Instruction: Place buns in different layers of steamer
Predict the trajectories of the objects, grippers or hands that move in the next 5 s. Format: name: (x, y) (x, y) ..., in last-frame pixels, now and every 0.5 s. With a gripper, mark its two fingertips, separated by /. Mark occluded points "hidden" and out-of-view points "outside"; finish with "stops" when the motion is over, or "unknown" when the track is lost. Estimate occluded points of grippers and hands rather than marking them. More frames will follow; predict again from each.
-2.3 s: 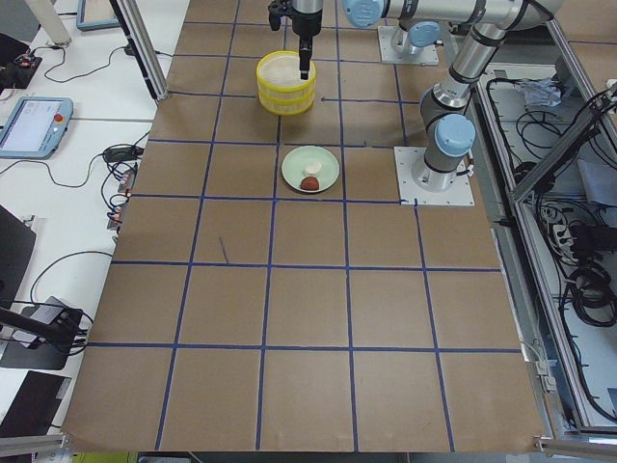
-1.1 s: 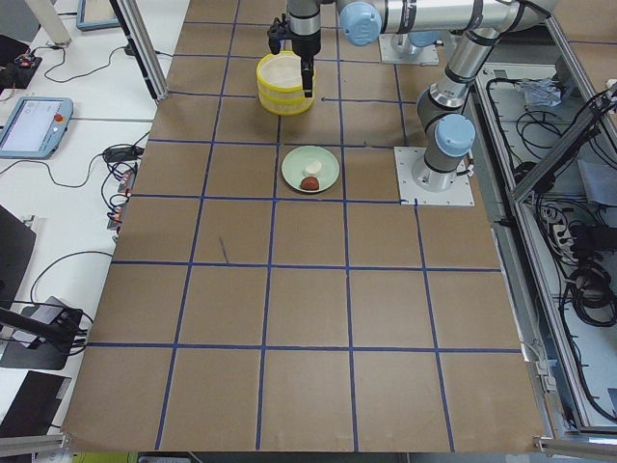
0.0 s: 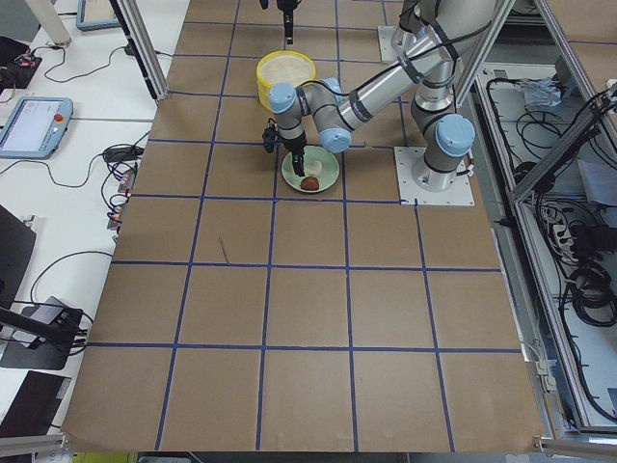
white bun: (312, 167) (312, 167) (308, 162) (293, 147) (278, 131) (276, 87) (275, 82) (275, 84) (275, 86) (278, 88) hidden
yellow steamer layer: (286, 75) (286, 75) (286, 71) (286, 54) (285, 38) (286, 28) (286, 25) (286, 25) (286, 27) (286, 36) (286, 53)
robot's left gripper: (302, 175)/(302, 155) (308, 179)/(308, 159) (311, 178)/(311, 162) (306, 171)/(306, 167) (277, 140)/(277, 138) (272, 90)/(272, 88) (275, 71)/(274, 70) (282, 77)/(280, 65) (267, 90)/(267, 71) (288, 140)/(290, 120) (311, 177)/(312, 156)
robot's right gripper: (291, 45)/(291, 33) (286, 61)/(289, 50) (288, 62)/(289, 57) (291, 55)/(291, 54) (287, 26)/(288, 25) (285, 11)/(285, 10) (289, 13)/(289, 12) (289, 13)/(289, 12) (287, 13)/(287, 12) (283, 24)/(283, 23) (288, 49)/(289, 47)

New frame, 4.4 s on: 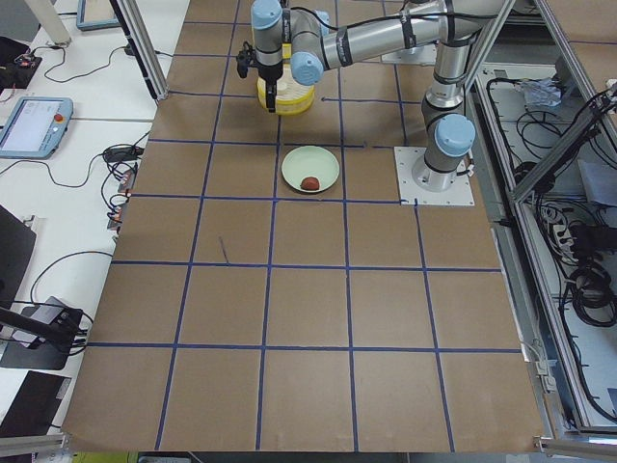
brown bun: (309, 183) (309, 183) (309, 183) (301, 169) (289, 148) (277, 127) (272, 105) (267, 83) (265, 64) (271, 57) (280, 58)
yellow steamer layer: (286, 34) (286, 50) (286, 67) (286, 72) stops
robot's left gripper: (283, 131)/(285, 111) (310, 174)/(311, 153) (311, 188)/(311, 167) (312, 188)/(312, 174) (305, 178)/(306, 175) (281, 135)/(281, 133) (267, 105)/(267, 103) (264, 86)/(263, 84) (266, 66)/(265, 63) (271, 54)/(270, 52) (276, 63)/(274, 56)
robot's right gripper: (283, 21)/(283, 20) (287, 46)/(288, 45) (294, 54)/(294, 53) (294, 56)/(295, 55) (294, 57)/(294, 56) (295, 59)/(295, 58) (294, 58)/(294, 57) (292, 59)/(295, 54) (281, 24)/(284, 10) outside outside

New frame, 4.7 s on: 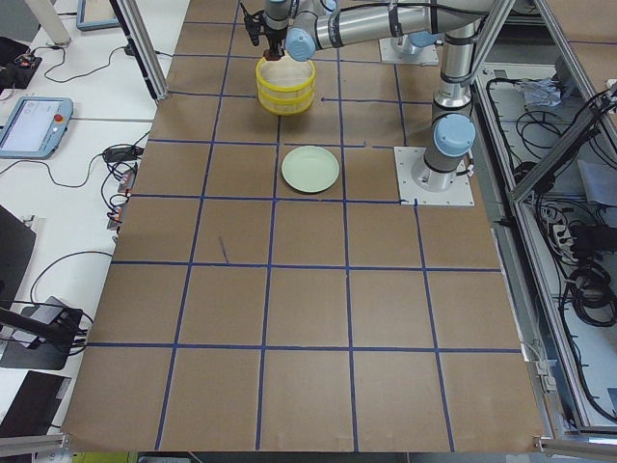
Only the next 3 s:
brown bun: (274, 54) (284, 60) (295, 67) (304, 72) stops
robot's left gripper: (274, 56)/(273, 54) (278, 67)/(273, 52) (279, 71)/(272, 50) (268, 78)/(266, 57) (289, 86)/(287, 65) (306, 79)/(304, 59) (307, 79)/(305, 59)

